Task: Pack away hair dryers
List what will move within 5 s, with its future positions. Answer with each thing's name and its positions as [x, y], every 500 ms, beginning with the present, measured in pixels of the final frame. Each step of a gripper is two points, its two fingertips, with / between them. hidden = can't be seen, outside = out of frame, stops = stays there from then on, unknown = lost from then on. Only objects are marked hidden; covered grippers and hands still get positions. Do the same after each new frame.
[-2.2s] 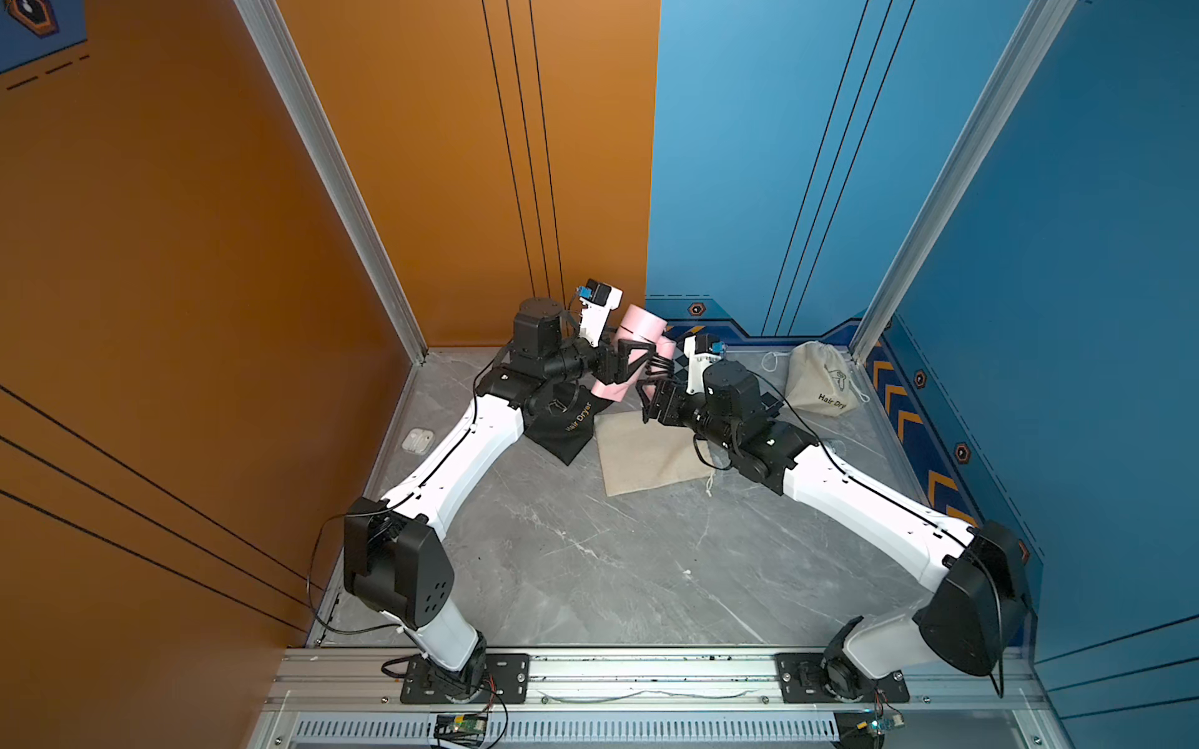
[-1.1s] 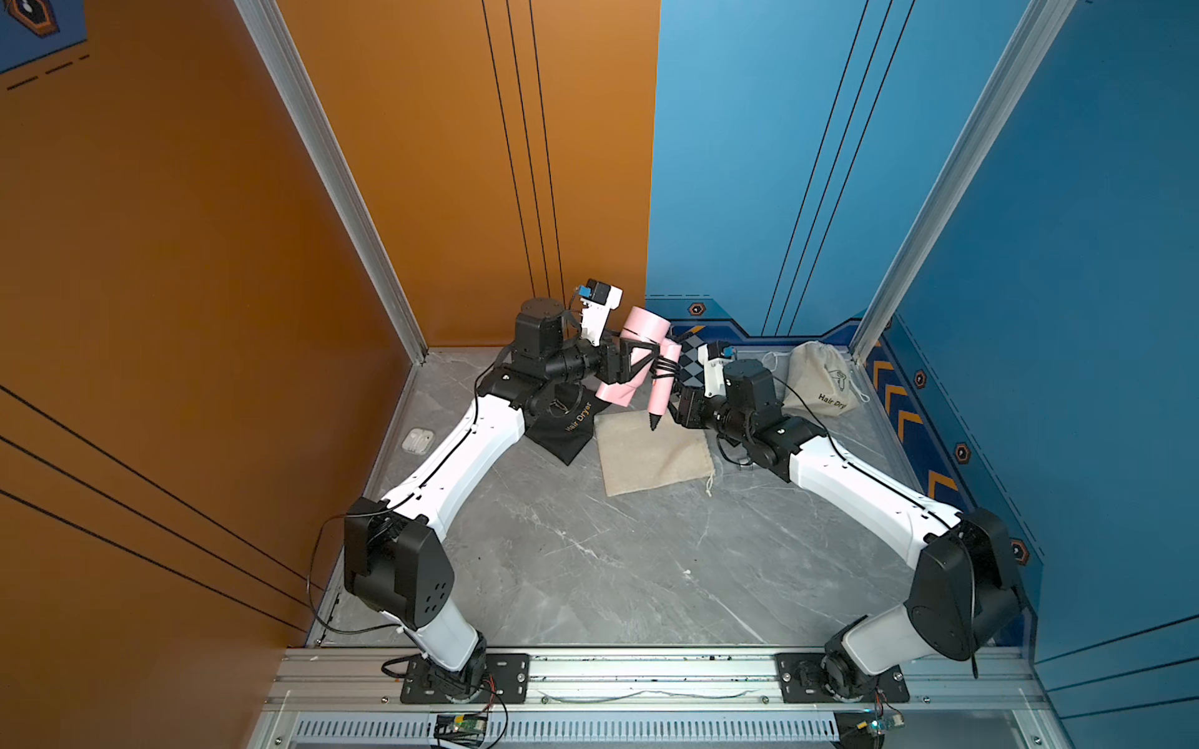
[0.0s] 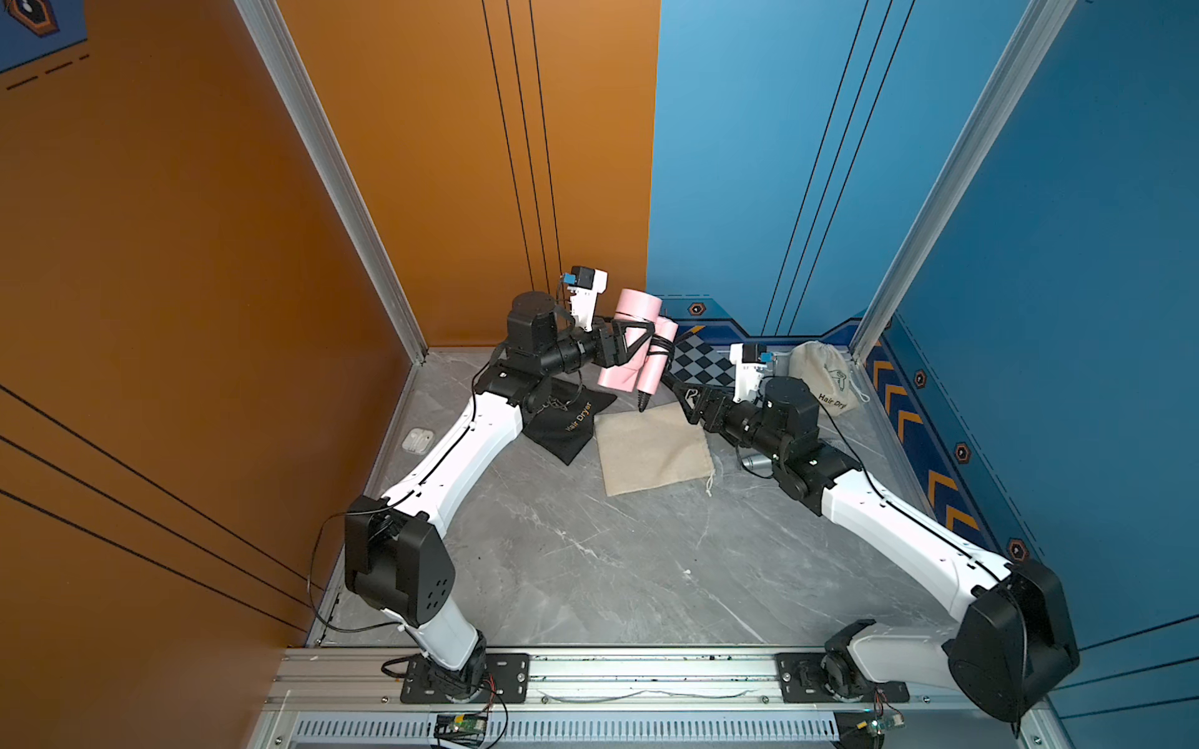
pink hair dryer: [637, 343] [639, 326] [644, 324] [644, 324] [644, 320] [693, 318] [772, 350] [811, 382] [815, 385] stops
beige drawstring bag: [654, 449] [654, 449] [654, 449] [654, 449] [654, 449] [654, 449] [654, 449] [654, 449] [654, 449] [654, 449] [658, 424]
robot's left gripper: [632, 323]/[653, 328] [631, 309]/[649, 306] [641, 306]/[657, 303] [640, 306]/[657, 303] [637, 302]/[659, 300] [604, 313]/[638, 312] [619, 396]/[660, 395] [677, 436]/[717, 444] [683, 438]/[715, 446] [696, 443]/[697, 443] [686, 402]/[687, 402]
robot's right gripper: [674, 387]/[701, 389] [672, 371]/[691, 366] [666, 342]/[675, 341] [658, 331]/[660, 332] [660, 326]/[660, 326] [707, 326]/[710, 327] [780, 355]/[790, 361] [816, 384]/[829, 391] [825, 387]/[838, 395] stops

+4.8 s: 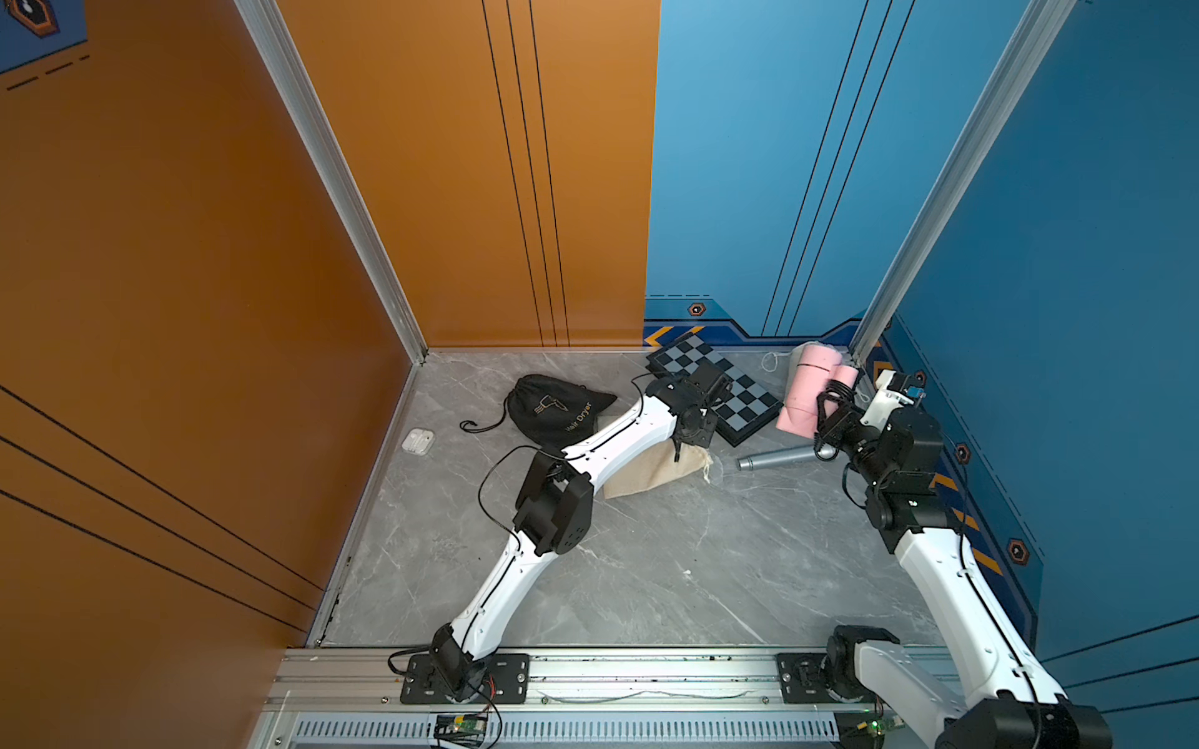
pink hair dryer: [817, 391] [790, 393] [717, 406] [668, 451] [635, 498] [619, 510] [627, 507] [621, 509] [609, 512] [594, 507] [589, 489]
beige drawstring bag: [654, 449] [647, 397] [539, 430] [547, 488] [548, 489] [547, 485] [546, 485] [541, 486] [535, 487] [532, 482] [538, 451]
robot's left gripper: [693, 432]/[694, 432] [619, 346]/[620, 347] [554, 402]/[555, 402] [563, 468]/[564, 469] [557, 470]/[558, 471] [562, 467]/[564, 468] [563, 472]/[564, 473] [566, 470]/[567, 471] [574, 472]/[575, 472] [588, 478]/[588, 478] [599, 478]/[600, 479]
robot's right gripper: [821, 395]/[835, 403] [800, 394]/[814, 400] [720, 409]/[734, 409] [678, 450]/[689, 447] [643, 504]/[653, 501] [624, 505]/[634, 501] [639, 496]/[649, 492] [624, 503]/[634, 500] [609, 505]/[618, 503] [595, 494]/[604, 494] [589, 465]/[595, 469]

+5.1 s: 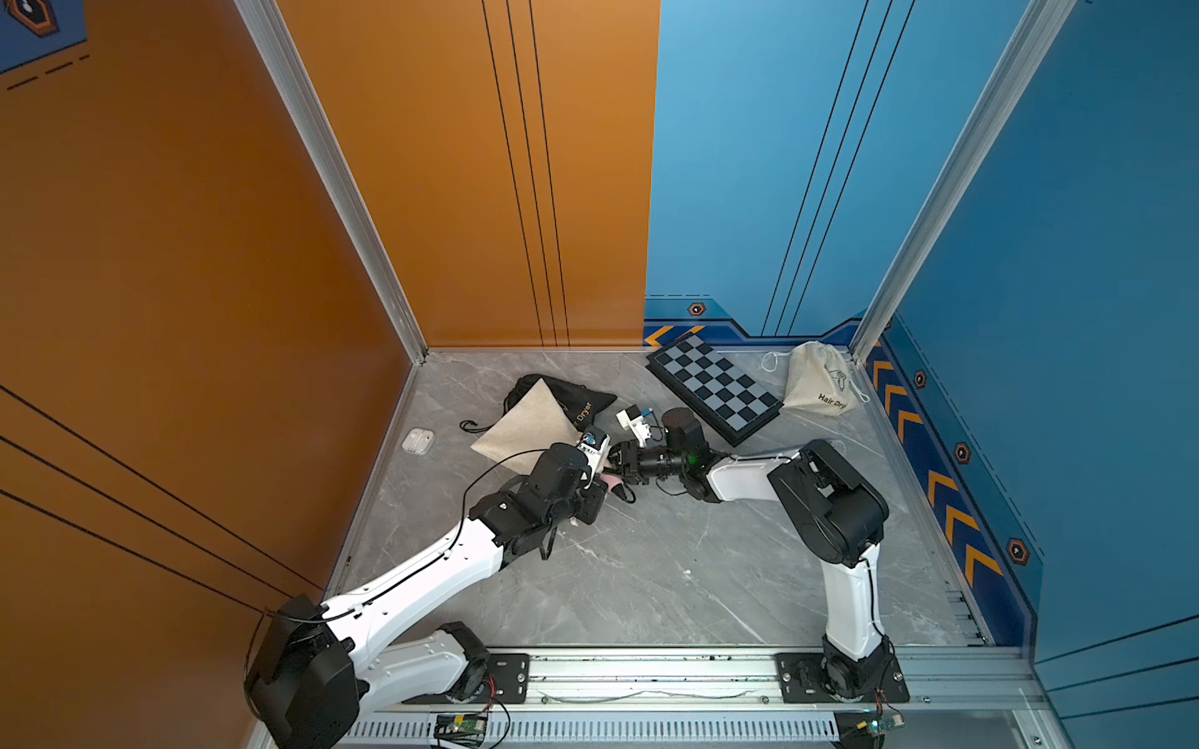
pink hair dryer: [588, 485] [594, 478] [597, 475] [597, 485] [597, 487] [596, 489] [596, 489] [597, 486] [595, 477] [595, 471] [607, 466]
beige drawstring bag: [540, 444] [554, 436] [573, 438] [576, 456] [580, 473] [583, 491] [583, 491] [583, 488] [586, 476] [594, 463] [609, 462]
robot's left gripper: [598, 478]/[599, 478] [589, 479]/[590, 479] [590, 483]/[591, 484] [595, 475]/[596, 475] [596, 473]/[597, 474] [595, 468]/[596, 468] [595, 468]/[596, 469] [594, 466]/[595, 467] [577, 451]/[578, 451] [574, 430]/[574, 430] [580, 431]/[581, 431]
robot's right gripper: [591, 464]/[596, 468] [600, 457]/[605, 462] [606, 443]/[612, 448] [603, 463]/[614, 466] [603, 461]/[624, 467] [627, 465]/[648, 464] [623, 468]/[643, 461] [609, 468]/[625, 460] [615, 442]/[615, 442] [630, 427]/[630, 427] [635, 427]/[636, 427]

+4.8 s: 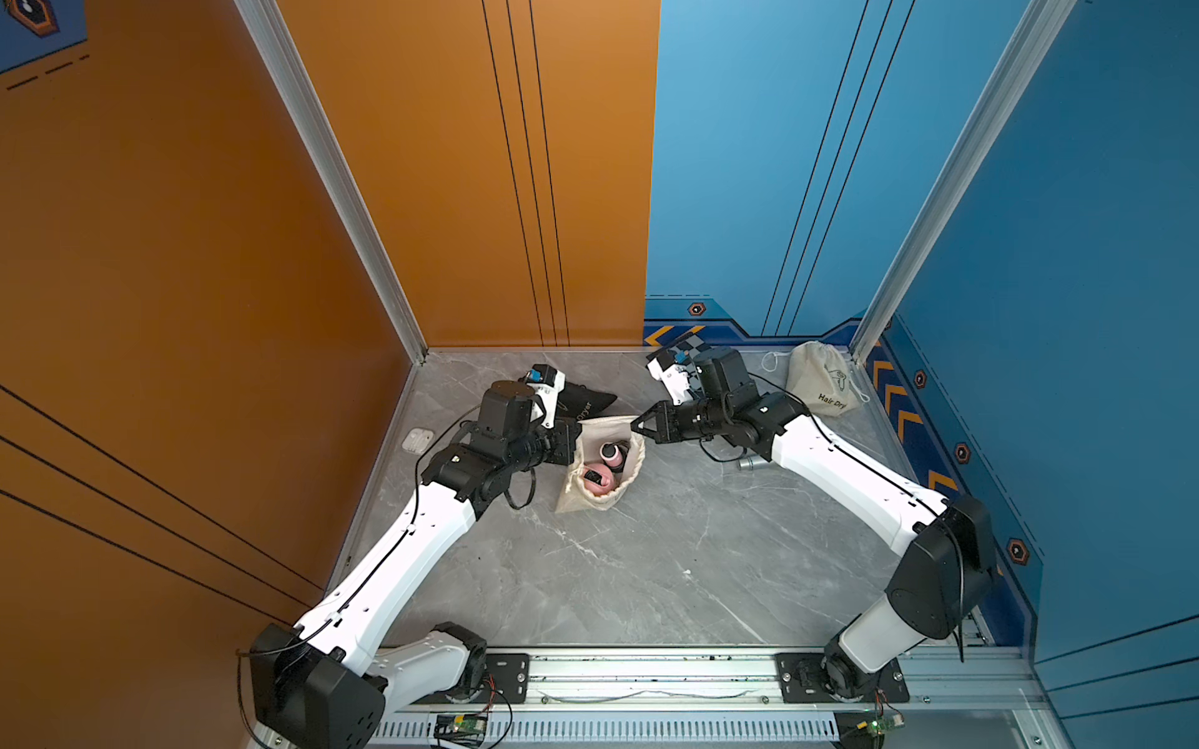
pink hair dryer: [599, 472] [618, 457] [622, 459] [630, 460] [633, 459] [635, 457] [636, 456] stops
beige drawstring bag: [599, 464] [622, 459] [624, 459] [634, 458] [635, 457] [638, 457] stops
robot's left gripper: [578, 428]/[579, 428] [560, 431]/[581, 430] [541, 433]/[575, 429] [555, 474]/[574, 452] [587, 483]/[591, 454] [606, 499]/[605, 471] [603, 482]/[599, 456] [595, 474]/[589, 448] [607, 489]/[602, 462] [614, 480]/[609, 453] [607, 468]/[601, 445]
robot's right gripper: [634, 426]/[635, 426] [649, 421]/[649, 421] [652, 419]/[652, 419] [656, 419]/[657, 419] [661, 415]/[662, 415] [665, 416]/[666, 416] [669, 415]/[670, 416] stops

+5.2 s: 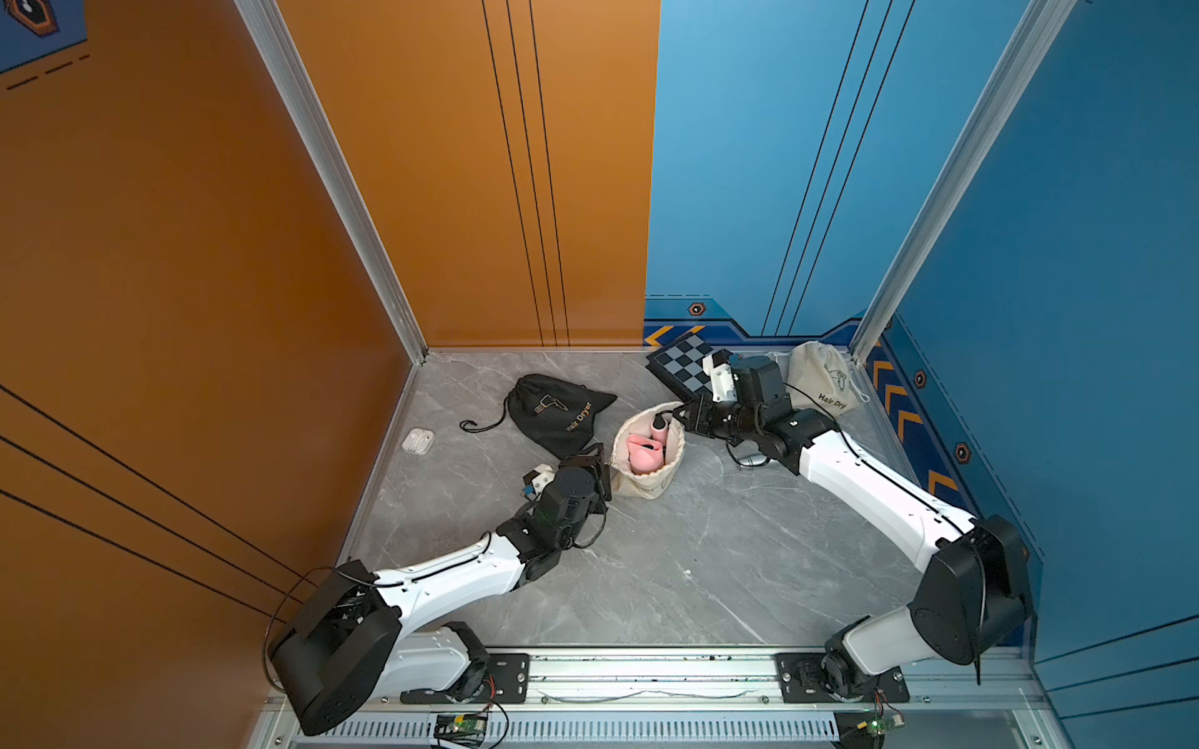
pink hair dryer: [646, 453] [646, 453] [646, 453] [646, 453] [646, 453] [646, 453] [646, 448] [643, 424] [641, 403] [647, 405] [655, 409]
beige drawstring bag: [646, 451] [646, 451] [646, 451] [646, 451] [647, 451] [647, 451] [644, 449] [643, 428] [645, 404] [653, 406] [661, 411]
robot's left gripper: [606, 464]/[600, 444] [613, 464]/[607, 439] [617, 475]/[611, 449] [612, 463]/[606, 445] [610, 452]/[605, 437] [614, 448]/[613, 446] [583, 429]/[582, 428] [589, 367]/[589, 365] [590, 361]/[590, 360] [619, 363]/[619, 362] [636, 366]/[636, 365]
robot's right gripper: [674, 413]/[675, 413] [674, 413]/[675, 413] [676, 413]/[676, 413] [675, 413]/[676, 413] [676, 413]/[676, 413] [676, 413]/[676, 413] [678, 414]/[679, 414] [674, 405]/[675, 405] [663, 376]/[664, 377] [666, 383]/[675, 385] [680, 389]/[693, 391]

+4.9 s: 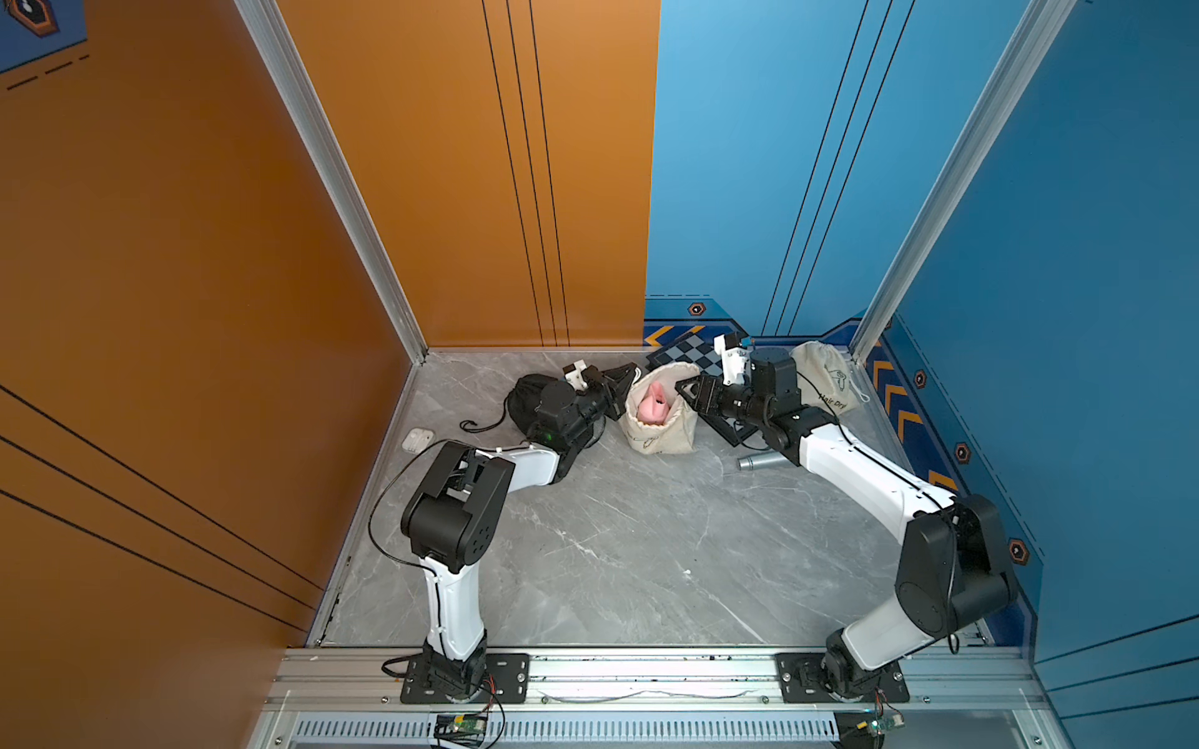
pink hair dryer: [654, 408] [662, 413] [678, 408] [682, 406] [682, 406] [682, 406] [678, 407] [673, 408] hidden hidden hidden
robot's left gripper: [636, 366]/[636, 365] [636, 366]/[636, 365] [639, 365]/[639, 364] [651, 362]/[651, 361] [652, 361]/[652, 360] [653, 362]/[653, 361] [650, 360]/[649, 359] [602, 342]/[602, 341] [554, 337]/[554, 336] [512, 347]/[512, 345] [507, 354]/[507, 353]
robot's right gripper: [676, 386]/[690, 388] [693, 411]/[706, 412] [709, 425]/[718, 425] [727, 424]/[738, 425] [722, 428]/[732, 429] [716, 419]/[724, 420] [723, 415]/[724, 415] [769, 412]/[770, 412] [799, 386]/[800, 386] [792, 374]/[792, 375] [778, 365]/[779, 365]

